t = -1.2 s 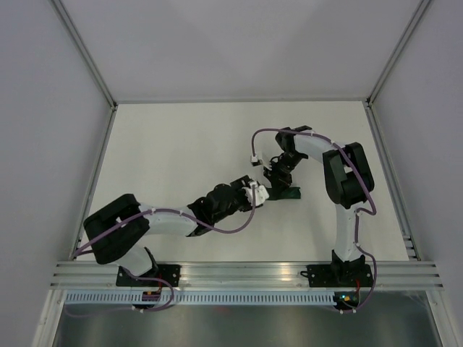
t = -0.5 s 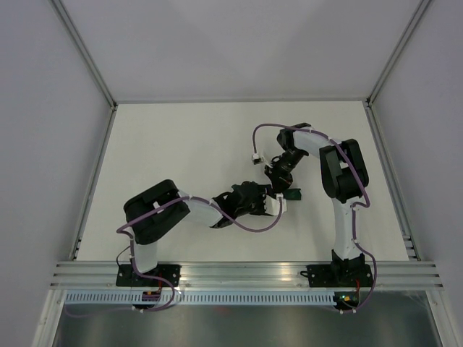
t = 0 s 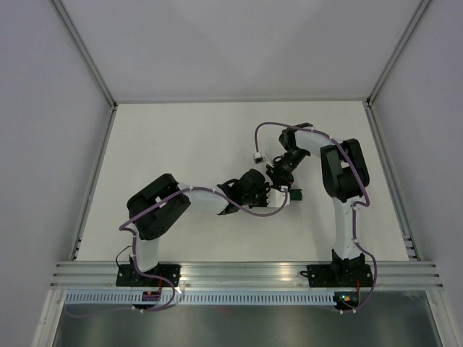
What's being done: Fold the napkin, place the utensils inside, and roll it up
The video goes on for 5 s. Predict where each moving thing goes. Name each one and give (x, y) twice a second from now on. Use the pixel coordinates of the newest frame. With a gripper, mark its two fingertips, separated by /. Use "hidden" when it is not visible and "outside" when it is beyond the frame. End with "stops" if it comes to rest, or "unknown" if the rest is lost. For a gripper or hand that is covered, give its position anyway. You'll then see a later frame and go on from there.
dark green rolled napkin: (268, 195) (268, 196) (266, 196) (266, 201) (267, 207) (266, 207) (267, 201) (264, 199) (255, 191) (253, 187) (254, 187)
robot's left gripper: (266, 193)/(267, 197) (267, 196)/(267, 200) (265, 198)/(266, 201) (267, 205)/(268, 207) (267, 210)/(267, 212) (266, 208)/(267, 211) (259, 192)/(262, 194) (239, 157)/(244, 159) (214, 167)/(220, 167) (227, 194)/(229, 193) (235, 186)/(237, 185)
robot's right gripper: (275, 198)/(275, 195) (278, 190)/(283, 178) (294, 186)/(305, 170) (281, 212)/(286, 188) (273, 219)/(274, 197) (273, 213)/(274, 204) (272, 205)/(273, 201) (270, 205)/(270, 201) (261, 197)/(262, 193) (256, 192)/(257, 189) (255, 194)/(258, 189)

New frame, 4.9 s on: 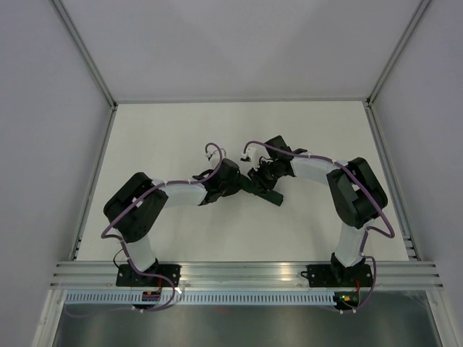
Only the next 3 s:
dark green rolled napkin: (254, 187) (259, 187) (262, 185) (263, 184) stops
robot's left gripper: (235, 186)/(237, 186) (237, 179)/(238, 179) (243, 175)/(245, 174) (247, 172)/(249, 171) (252, 168)/(254, 168) stops
robot's right gripper: (255, 193)/(258, 189) (258, 198)/(264, 189) (262, 191)/(269, 182) (264, 184)/(270, 179) (266, 183)/(269, 180) (266, 181)/(269, 179) (264, 173)/(270, 170)

